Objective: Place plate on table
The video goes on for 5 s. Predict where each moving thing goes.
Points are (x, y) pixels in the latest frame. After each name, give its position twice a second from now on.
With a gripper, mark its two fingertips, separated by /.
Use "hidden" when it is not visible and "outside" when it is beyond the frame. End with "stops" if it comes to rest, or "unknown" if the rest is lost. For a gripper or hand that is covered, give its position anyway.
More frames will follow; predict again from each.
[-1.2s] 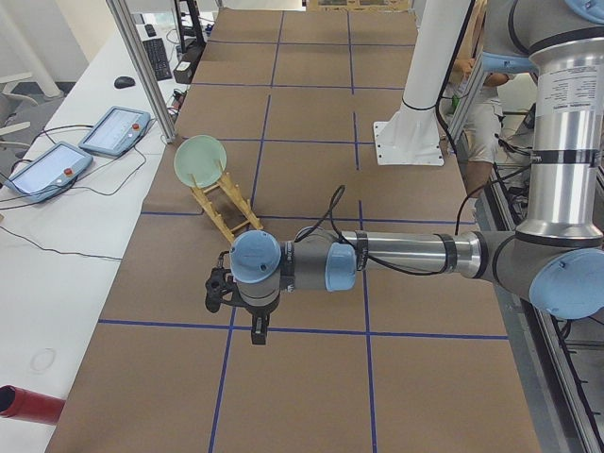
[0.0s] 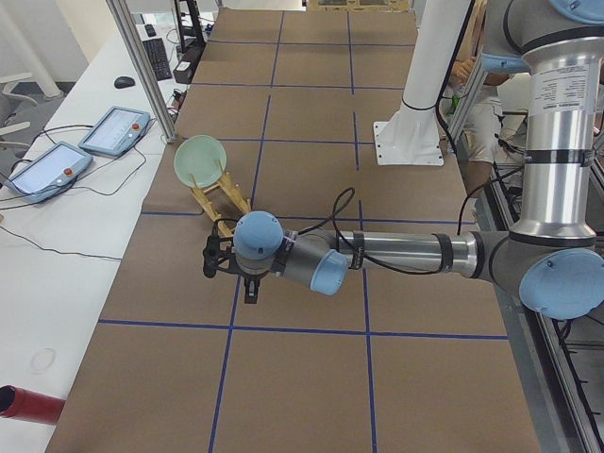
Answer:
pale green plate: (200, 161) (200, 161) (200, 161) (200, 161) (200, 161) (199, 158) (200, 141) (210, 106) (247, 127) (282, 146) (300, 161)
black robot gripper: (250, 303)/(252, 298) (217, 222)/(219, 217) (204, 188)/(208, 184) (197, 166)/(202, 163) (199, 161)/(203, 158) (200, 154)/(203, 150) (205, 132)/(207, 129) (218, 93)/(220, 90) (246, 111)/(248, 108) (273, 130)/(274, 126) (289, 148)/(290, 144)

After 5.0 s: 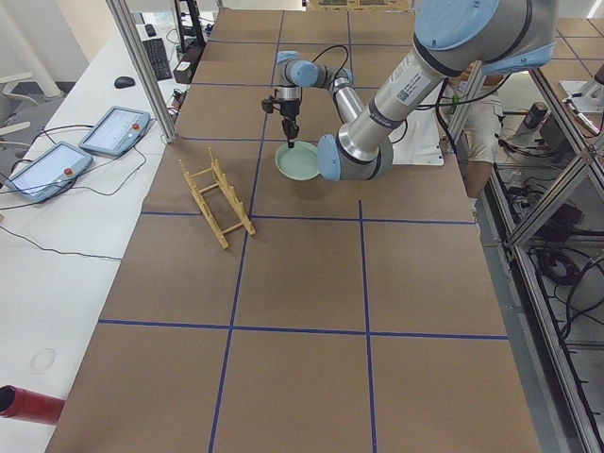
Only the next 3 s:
pale green plate: (299, 160) (305, 167) (311, 174) stops
black robot gripper: (291, 148)/(292, 144) (268, 148)/(269, 144) (246, 148)/(247, 144) (253, 214)/(254, 210) (266, 292)/(267, 287) (275, 356)/(276, 350) (264, 343)/(265, 338)

